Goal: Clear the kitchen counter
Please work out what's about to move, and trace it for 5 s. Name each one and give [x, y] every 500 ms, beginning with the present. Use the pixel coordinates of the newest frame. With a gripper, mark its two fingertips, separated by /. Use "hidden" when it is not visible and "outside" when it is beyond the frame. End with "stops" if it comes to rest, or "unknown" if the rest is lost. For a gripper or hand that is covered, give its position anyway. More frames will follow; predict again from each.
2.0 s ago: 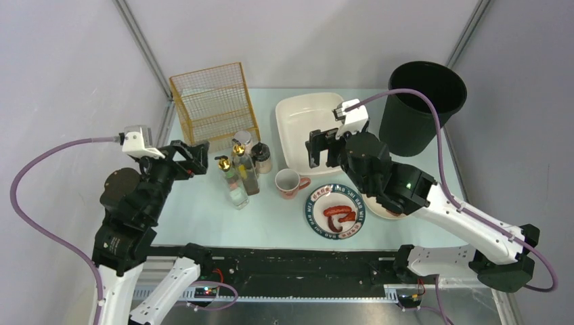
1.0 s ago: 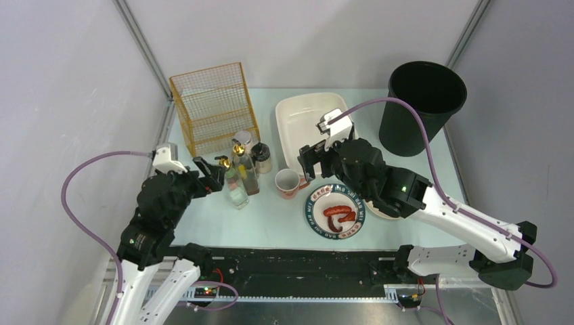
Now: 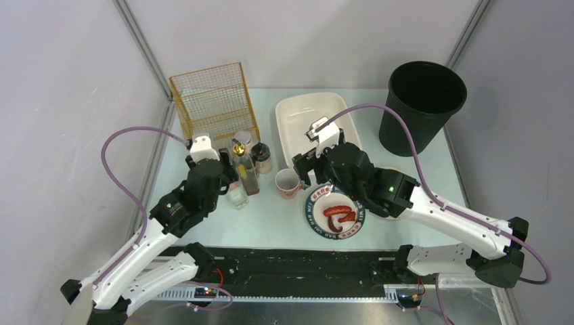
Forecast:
clear glass bottle with gold spout: [233, 185] [233, 185] [227, 184] [218, 182] [207, 177] [195, 166] [193, 138] [197, 110] [206, 83] [214, 66] [220, 57]
robot's left gripper: [213, 164]/[232, 160] [217, 163]/[228, 160] [212, 165]/[223, 163] [206, 160]/[217, 158] [188, 149]/[200, 147] [171, 132]/[184, 129] [172, 96]/[187, 94] [177, 63]/[191, 60] [184, 35]/[196, 31] [193, 27]/[204, 23] [197, 14]/[207, 9]
robot's right gripper: [295, 166]/[321, 149] [296, 168]/[321, 151] [297, 168]/[323, 152] [299, 167]/[325, 151] [301, 168]/[326, 151] [302, 168]/[328, 151] [300, 170]/[326, 153] [298, 173]/[321, 156] [297, 184]/[319, 165] [296, 197]/[316, 178] [292, 199]/[311, 180]

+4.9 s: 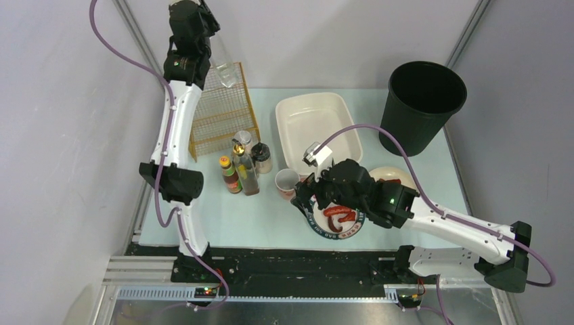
clear glass bottle with gold spout: [220, 57] [221, 55] [223, 57] [225, 67] [226, 78] [226, 84] stops
robot's left gripper: [196, 14]/[207, 9] [198, 11]/[208, 7] [201, 14]/[211, 10] [205, 21]/[215, 17] [214, 40]/[223, 37] [218, 57]/[227, 54] [210, 63]/[233, 54] [200, 64]/[226, 55] [188, 94]/[214, 82] [218, 135]/[244, 129] [222, 151]/[249, 148]
robot's right gripper: [292, 200]/[311, 180] [294, 194]/[314, 176] [295, 191]/[315, 175] [295, 190]/[315, 175] [295, 189]/[315, 175] [295, 190]/[315, 176] [296, 190]/[316, 176] [296, 190]/[316, 175] [297, 192]/[317, 176] [307, 192]/[329, 177] [311, 195]/[334, 179]

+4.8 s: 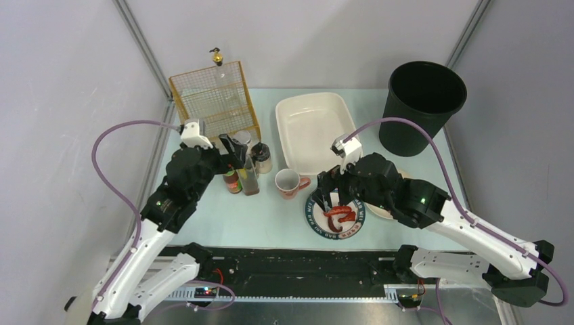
gold-spouted bottle of brown liquid: [246, 171] [246, 171] [246, 171] [246, 171] [246, 171] [246, 171] [247, 171] [250, 154] [250, 136] [239, 110] [221, 90]
robot's left gripper: [220, 149]/[245, 145] [233, 155]/[260, 155] [224, 152]/[249, 150] [231, 152]/[250, 151] [236, 151]/[249, 150] [237, 151]/[248, 150] [237, 152]/[248, 152] [238, 137]/[249, 137] [240, 104]/[252, 105] [221, 76]/[233, 74] [198, 52]/[210, 49]

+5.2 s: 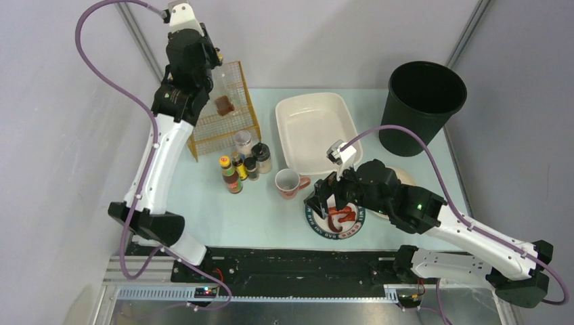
gold-spouted bottle of brown liquid: [215, 83] [207, 74] [201, 69] [198, 64] [199, 65] hidden hidden [204, 65] [211, 59] [214, 54] [204, 57]
robot's left gripper: [193, 47]/[205, 44] [186, 39]/[197, 35] [178, 35]/[188, 31] [170, 28]/[181, 23] [174, 31]/[184, 27] [182, 33]/[193, 30] [186, 38]/[196, 34] [191, 34]/[202, 31] [204, 24]/[214, 23] [213, 14]/[222, 14] [202, 20]/[210, 21]
robot's right gripper: [305, 200]/[325, 182] [299, 205]/[318, 186] [297, 208]/[315, 189] [296, 209]/[314, 191] [295, 207]/[312, 190] [294, 207]/[311, 190] [294, 207]/[311, 190] [293, 206]/[311, 189] [293, 202]/[311, 187] stops

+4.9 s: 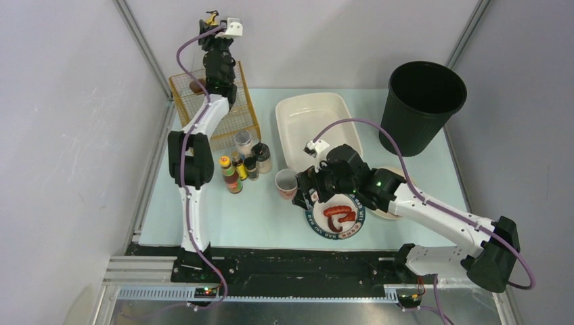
gold-spouted bottle of brown liquid: [204, 56] [207, 71] [209, 84] hidden hidden [204, 95] stops
robot's left gripper: [203, 19]/[211, 20] [204, 33]/[213, 33] [209, 61]/[217, 61] [196, 64]/[204, 63] [196, 70]/[204, 68] [183, 69]/[208, 62] [184, 82]/[211, 75] [198, 101]/[224, 95] [215, 140]/[240, 135] [215, 165]/[239, 159] [216, 167]/[231, 163]

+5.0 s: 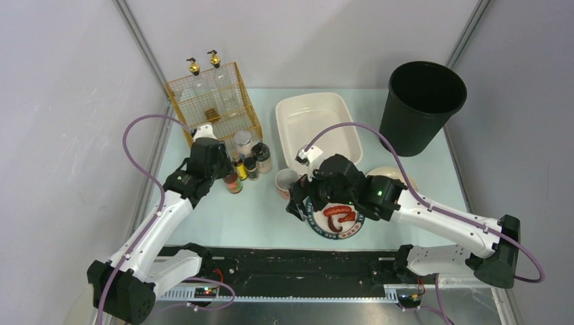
red sauce bottle with yellow cap: [231, 176] [226, 173] [220, 164] [213, 144] [219, 111] [233, 81] [233, 91] [222, 108] [207, 120] [199, 125] [198, 126]
robot's left gripper: [217, 166]/[230, 163] [218, 161]/[227, 159] [209, 145]/[219, 143] [199, 124]/[210, 122] [207, 87]/[218, 85] [222, 53]/[233, 51] [223, 63]/[232, 61] [216, 89]/[224, 87] [195, 103]/[203, 100] [184, 110]/[193, 105] [171, 110]/[195, 96]

